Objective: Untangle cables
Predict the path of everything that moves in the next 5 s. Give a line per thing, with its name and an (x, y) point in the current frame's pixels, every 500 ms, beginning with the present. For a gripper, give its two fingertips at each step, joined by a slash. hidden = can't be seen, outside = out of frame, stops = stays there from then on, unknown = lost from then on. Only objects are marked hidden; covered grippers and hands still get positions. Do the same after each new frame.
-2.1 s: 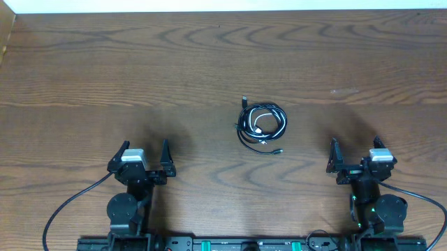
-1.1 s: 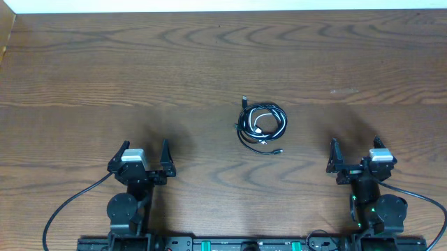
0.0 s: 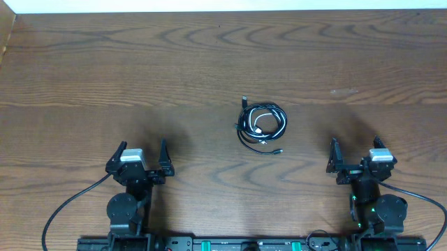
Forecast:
robot's left gripper: (128, 142)/(165, 140) (128, 142)/(165, 140) (128, 142)/(165, 140) (130, 143)/(165, 141) (133, 143)/(168, 141) (131, 137)/(167, 135) (130, 136)/(167, 134) (129, 137)/(165, 134) (126, 131)/(164, 127) (131, 129)/(167, 125) (132, 131)/(168, 127)

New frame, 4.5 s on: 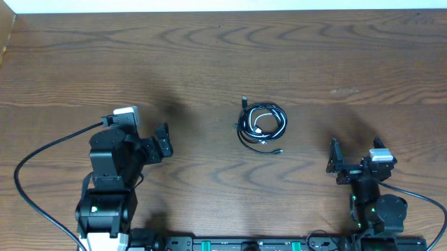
robot's left gripper: (131, 129)/(167, 125) (132, 131)/(168, 127) (129, 128)/(167, 124) (129, 124)/(166, 120) (131, 119)/(169, 116) (135, 120)/(171, 116) (121, 112)/(159, 102) (122, 118)/(158, 102) (137, 134)/(161, 107) (193, 109)/(222, 100) (220, 103)/(250, 109)

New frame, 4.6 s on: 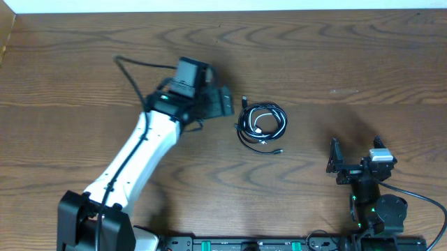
black cable: (261, 124) (261, 124) (261, 124) (260, 125) (259, 123) (257, 123) (256, 119) (256, 118) (255, 119) (247, 116) (234, 105)
white cable: (265, 123) (265, 123) (265, 123) (264, 125) (262, 123) (259, 125) (260, 121) (260, 119) (258, 121) (250, 117) (236, 108)
robot's left gripper: (204, 105)/(235, 102) (219, 106)/(249, 112) (224, 107)/(249, 113) (241, 116)/(244, 117) (241, 113)/(243, 114) (238, 116)/(240, 116) (239, 104)/(240, 104) (237, 103)/(239, 104) (237, 103)/(239, 104) (226, 105)/(228, 105) (206, 119)/(207, 118)

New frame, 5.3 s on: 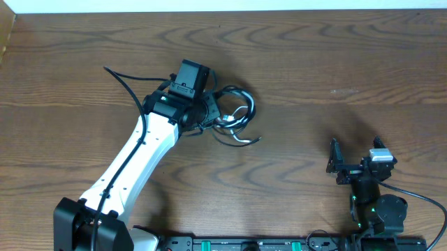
black cable: (232, 112) (231, 116) (230, 120) (230, 118) (230, 118) (230, 119) (232, 120) (237, 125) (242, 126) (249, 122) (265, 127)
white cable: (235, 114) (234, 118) (233, 122) (233, 121) (233, 120) (233, 121) (235, 122) (240, 127) (244, 129) (252, 124) (268, 129)
robot's left gripper: (209, 113)/(211, 112) (217, 133)/(218, 132) (209, 125)/(211, 124) (209, 123)/(210, 122) (209, 123)/(210, 122) (209, 123)/(210, 122) (208, 124)/(210, 123) (220, 129)/(222, 128) (218, 121)/(220, 121) (226, 119)/(228, 119) (245, 114)/(247, 114)
robot's right gripper: (334, 140)/(373, 138) (334, 140)/(373, 138) (334, 140)/(373, 138) (334, 140)/(373, 138) (334, 140)/(373, 138) (334, 140)/(373, 138) (334, 140)/(373, 138) (334, 140)/(373, 138) (331, 140)/(369, 137) (315, 149)/(324, 146) (311, 143)/(317, 144)

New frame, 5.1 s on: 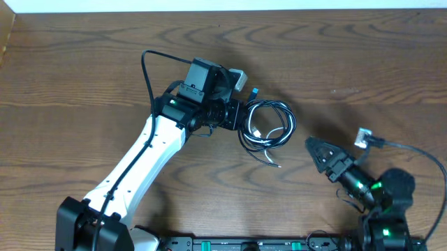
black cable: (267, 127) (283, 140) (295, 133) (283, 135) (275, 139) (274, 140) (255, 119) (254, 113) (259, 112) (262, 107) (264, 101)
white cable: (270, 130) (277, 144) (293, 131) (283, 134) (277, 139) (274, 140) (256, 124) (255, 118) (260, 116) (262, 111) (263, 104)
robot's left gripper: (247, 114)/(248, 115) (266, 126)/(267, 126) (221, 95)/(223, 95) (249, 120)/(256, 123) (257, 117)/(270, 125) (265, 117)/(266, 117) (248, 109)/(250, 109) (228, 92)/(229, 92) (245, 99)/(246, 99) (260, 106)/(261, 106) (280, 116)/(280, 116)
robot's right gripper: (307, 140)/(312, 143) (281, 141)/(281, 141) (295, 133)/(295, 133) (277, 133)/(278, 133) (270, 144)/(270, 144) (270, 143)/(270, 143) (278, 141)/(280, 141) (280, 134)/(286, 135) (280, 133)/(283, 135) (280, 133)/(282, 135) (285, 125)/(286, 126)

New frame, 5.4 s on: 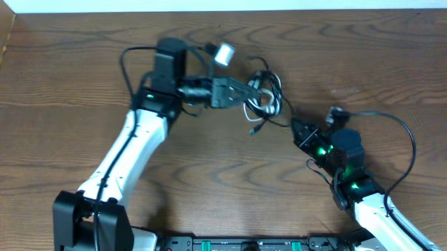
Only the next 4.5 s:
black cable: (265, 96) (249, 95) (249, 110) (252, 112) (253, 111) (253, 109) (251, 109) (250, 110) (247, 110) (245, 109)
white cable: (263, 99) (243, 100) (242, 117) (244, 119) (245, 118) (245, 116) (243, 116) (242, 117) (240, 118) (239, 119)
robot's left gripper: (256, 92)/(256, 92) (250, 91)/(250, 91) (258, 110)/(259, 110) (258, 110)/(259, 110) (258, 109)/(260, 109) (258, 107)/(259, 107) (256, 106)/(257, 106) (255, 108)/(257, 107) (253, 106)/(255, 106) (246, 102)/(247, 101)
robot's right gripper: (295, 123)/(295, 123) (295, 139)/(298, 142) (275, 156)/(287, 168) (274, 157)/(285, 167) (272, 156)/(287, 170) (272, 156)/(287, 170) (272, 156)/(287, 170) (277, 145)/(292, 160) (275, 141)/(282, 146) (270, 140)/(275, 145)

